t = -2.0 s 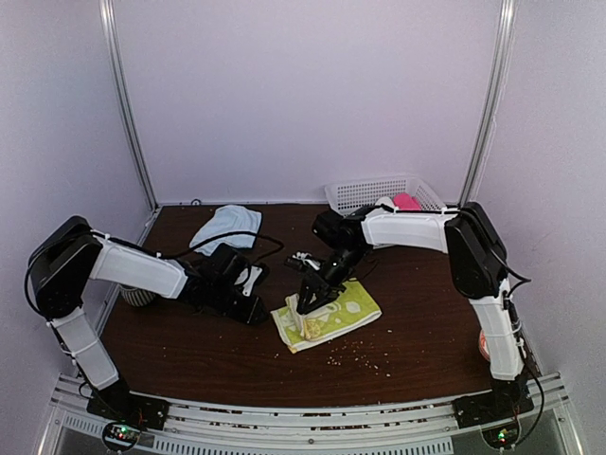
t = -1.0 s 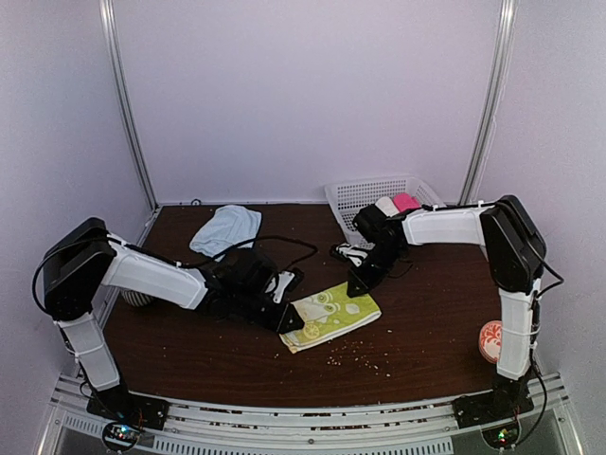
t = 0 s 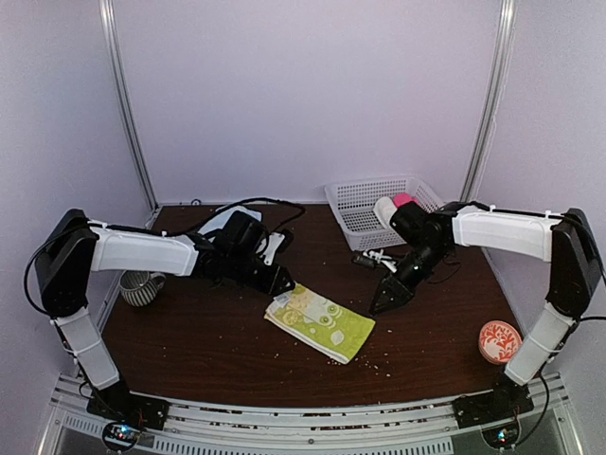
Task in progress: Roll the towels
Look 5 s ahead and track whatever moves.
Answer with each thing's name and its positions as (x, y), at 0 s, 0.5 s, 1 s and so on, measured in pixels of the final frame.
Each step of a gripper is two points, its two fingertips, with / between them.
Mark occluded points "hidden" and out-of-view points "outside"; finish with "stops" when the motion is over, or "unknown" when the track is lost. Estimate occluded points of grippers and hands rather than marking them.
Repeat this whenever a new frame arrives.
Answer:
green patterned towel: (320, 322) (320, 322) (335, 317) (337, 316) (338, 314) (338, 314) (337, 315) (333, 318) stops
robot's left gripper: (286, 284)/(293, 287) (296, 292)/(299, 292) (334, 280)/(338, 281) (346, 292)/(350, 295) (344, 358)/(344, 359) (322, 360)/(325, 364) (347, 334)/(348, 335) (330, 350)/(330, 350) (310, 308)/(322, 329) (285, 320)/(297, 341) (291, 327)/(301, 348)
robot's right gripper: (371, 312)/(373, 309) (414, 256)/(419, 253) (413, 247)/(431, 236) (410, 252)/(428, 240) (407, 258)/(423, 246) (406, 260)/(422, 248) (407, 264)/(421, 251) (404, 268)/(419, 255) (391, 280)/(397, 264) (354, 348)/(351, 329) (355, 359)/(353, 343)

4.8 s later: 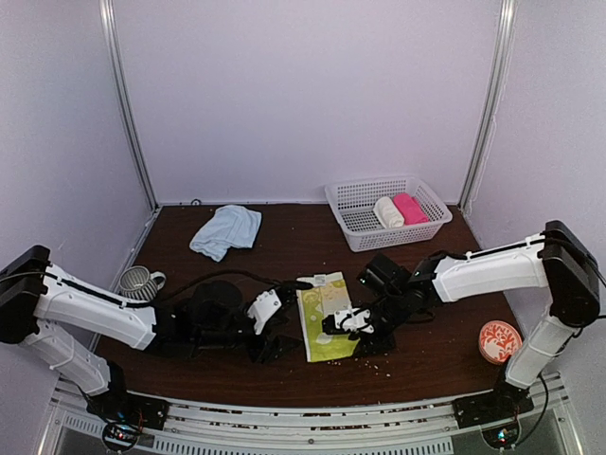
green patterned towel: (329, 317) (329, 316) (329, 316) (329, 317) (330, 317) (332, 320) (334, 322) (333, 326) (332, 329) (334, 332) (336, 332)
robot's left gripper: (290, 322)/(301, 342) (299, 335)/(307, 356) (333, 335)/(338, 358) (331, 344)/(333, 356) (333, 351)/(335, 357) (337, 358)/(337, 358) (340, 362)/(340, 362) (336, 361)/(336, 361) (334, 365)/(334, 365) (335, 369)/(335, 369) (342, 366)/(342, 366)
robot's right gripper: (354, 357)/(351, 339) (353, 347)/(352, 345) (357, 348)/(357, 346) (357, 349)/(357, 347) (358, 350)/(357, 348) (363, 351)/(360, 341) (363, 350)/(360, 342) (363, 360)/(361, 355) (359, 359)/(359, 359) (363, 336)/(363, 333) (393, 310)/(393, 302)

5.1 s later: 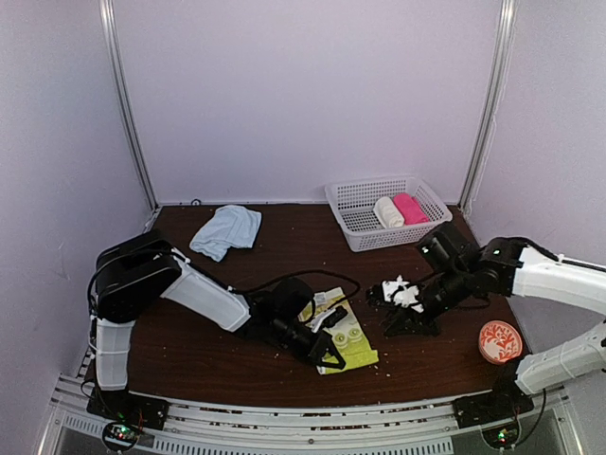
robot's left gripper: (342, 366)/(342, 366) (341, 365)/(341, 365) (340, 365)/(340, 365) (309, 338)/(320, 342) (328, 349)/(336, 371) (329, 364)/(332, 384) (336, 374)/(337, 375) (337, 364)/(337, 364) (337, 353)/(337, 353) stops
robot's right gripper: (385, 335)/(383, 326) (365, 367)/(361, 352) (361, 369)/(357, 354) (353, 367)/(352, 364) (348, 368)/(348, 367) (351, 371)/(351, 370) (351, 372)/(351, 371) (369, 285)/(368, 277) (387, 309)/(382, 295) (363, 358)/(358, 340) (349, 354)/(347, 345)

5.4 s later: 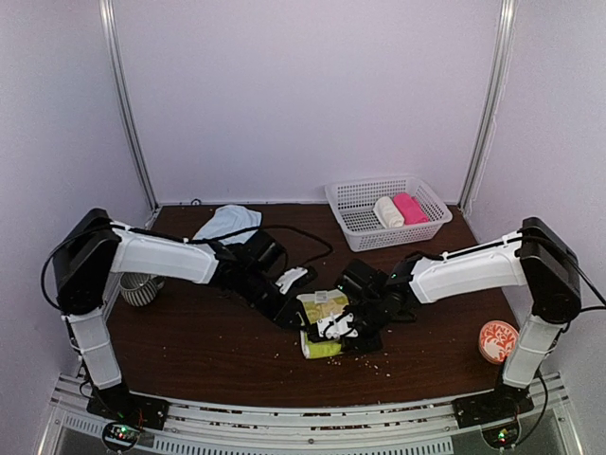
green patterned towel: (329, 324) (332, 331) (332, 333) (333, 334) (336, 336) (339, 344) (341, 348) (343, 351) (343, 351) (342, 349) (338, 347)
robot's left gripper: (302, 324)/(309, 329) (318, 317)/(323, 336) (333, 348)/(334, 365) (331, 349)/(332, 361) (334, 359)/(335, 362) (337, 369)/(337, 371) (342, 369)/(343, 372) (344, 372)/(345, 374) (343, 368)/(344, 369) (343, 368)/(344, 369) (336, 363)/(340, 365)
robot's right gripper: (344, 351)/(343, 348) (348, 354)/(348, 353) (348, 355)/(348, 354) (348, 355)/(348, 354) (350, 323)/(350, 320) (340, 332)/(341, 330) (336, 331)/(337, 328) (351, 243)/(352, 239) (378, 357)/(373, 343) (360, 369)/(355, 352) (352, 366)/(350, 361)

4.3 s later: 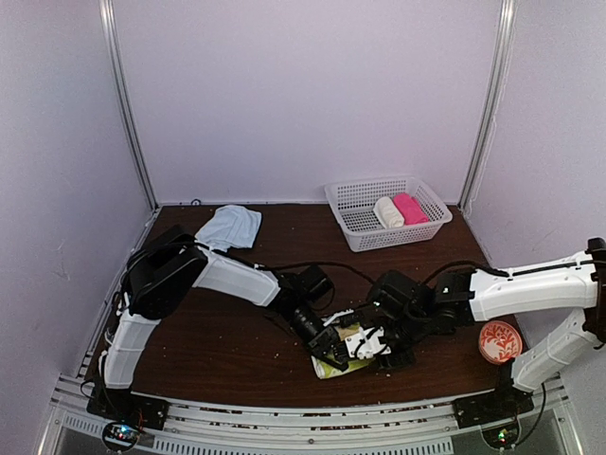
robot's left gripper: (343, 368)/(344, 368) (341, 368)/(344, 368) (308, 332)/(316, 338) (322, 331)/(328, 353) (327, 352)/(329, 374) (328, 358)/(329, 362) (335, 366)/(335, 371) (349, 357)/(351, 358) (348, 355)/(350, 356) (347, 354)/(350, 355) (329, 347)/(339, 353)
robot's right gripper: (369, 369)/(363, 352) (355, 369)/(351, 358) (347, 370)/(346, 367) (343, 359)/(343, 358) (343, 359)/(343, 359) (345, 357)/(344, 353) (352, 265)/(353, 254) (392, 248)/(388, 229) (381, 346)/(376, 324) (366, 360)/(361, 338) (357, 358)/(354, 352)

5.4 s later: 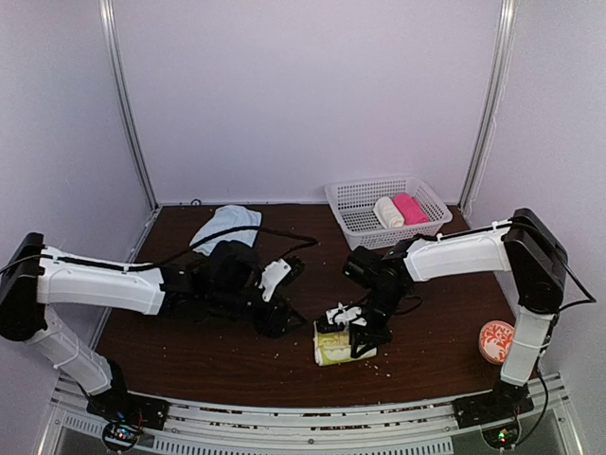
robot's left gripper: (291, 308)/(305, 323) (337, 328)/(342, 355) (342, 346)/(343, 367) (339, 346)/(339, 362) (339, 351)/(339, 360) (339, 355)/(339, 362) (339, 353)/(341, 359) (344, 347)/(347, 350) (344, 348)/(347, 350) (344, 348)/(347, 351) (334, 343)/(340, 349)
robot's right gripper: (354, 356)/(352, 351) (353, 356)/(353, 352) (354, 357)/(353, 353) (354, 357)/(352, 352) (367, 335)/(366, 328) (347, 333)/(348, 329) (353, 281)/(355, 273) (382, 280)/(378, 256) (369, 352)/(363, 330) (361, 349)/(356, 327) (348, 342)/(345, 331)

